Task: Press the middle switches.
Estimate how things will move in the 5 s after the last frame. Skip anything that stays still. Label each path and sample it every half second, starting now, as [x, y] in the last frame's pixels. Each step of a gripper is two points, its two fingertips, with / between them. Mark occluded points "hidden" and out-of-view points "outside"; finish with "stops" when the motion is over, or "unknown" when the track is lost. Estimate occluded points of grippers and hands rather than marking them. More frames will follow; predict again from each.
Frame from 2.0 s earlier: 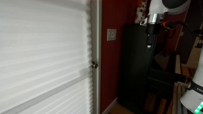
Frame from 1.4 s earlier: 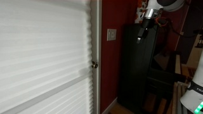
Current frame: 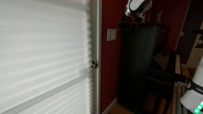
gripper: [120, 32]/[120, 32] [118, 32]/[118, 32] [118, 32]/[118, 32] [117, 33]/[117, 33] [115, 33]/[115, 33] stops

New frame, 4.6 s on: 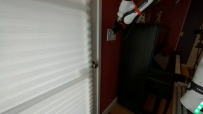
gripper: [114, 34]/[114, 34] [114, 34]/[114, 34] [113, 34]/[113, 34] [113, 34]/[113, 34] [114, 34]/[114, 34] [114, 37]/[114, 37] [114, 37]/[114, 37] [113, 38]/[113, 38] [113, 38]/[113, 38] [114, 40]/[114, 40] [120, 38]/[120, 38]

